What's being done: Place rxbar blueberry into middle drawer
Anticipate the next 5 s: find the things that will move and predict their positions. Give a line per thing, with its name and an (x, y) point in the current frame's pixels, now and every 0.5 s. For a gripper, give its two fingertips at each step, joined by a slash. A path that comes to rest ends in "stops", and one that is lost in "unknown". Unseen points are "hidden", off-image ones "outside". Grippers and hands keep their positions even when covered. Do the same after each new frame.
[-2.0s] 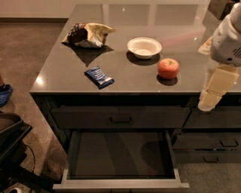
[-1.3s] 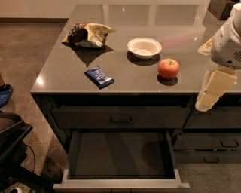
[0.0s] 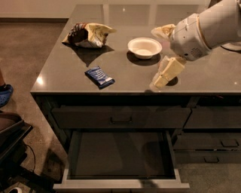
robot gripper: (154, 89)/(153, 32) (134, 89)/(138, 33) (114, 88)/(118, 36) (104, 87)/(104, 39) (100, 85)/(95, 38) (100, 86)/(93, 40) (101, 88)/(93, 45) (102, 89)/(94, 48) (101, 92)/(93, 53) (100, 95)/(93, 57) (101, 96)/(93, 60)

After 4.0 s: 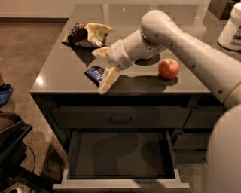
blue rxbar blueberry snack bar: (100, 78) (100, 78) (100, 78) (100, 78) (99, 78) (98, 79) (97, 80) (97, 80) (96, 80) (99, 81) (109, 92)
robot gripper: (101, 92)/(93, 53) (100, 95)/(93, 57) (101, 96)/(93, 60) (102, 97)/(94, 62) (101, 96)/(94, 64) (99, 95)/(92, 66) (98, 93)/(91, 68) (97, 92)/(91, 69) (96, 89)/(92, 72) (100, 83)/(97, 75) (111, 91)/(107, 86)

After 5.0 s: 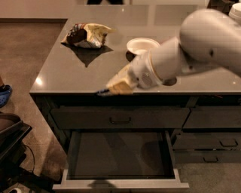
blue rxbar blueberry snack bar: (109, 92) (117, 119) (121, 134) (121, 141) (121, 149) (120, 156) (119, 160) (117, 160) (115, 161) (116, 164) (120, 172)
robot gripper: (111, 91)/(107, 86) (118, 119)/(115, 115) (121, 133)/(118, 129) (122, 140)/(120, 137) (123, 148)/(120, 144) (122, 156)/(120, 152) (121, 159)/(120, 156) (119, 160)/(118, 157) (117, 161)/(116, 157) (115, 162)/(116, 158) (111, 162)/(120, 156)

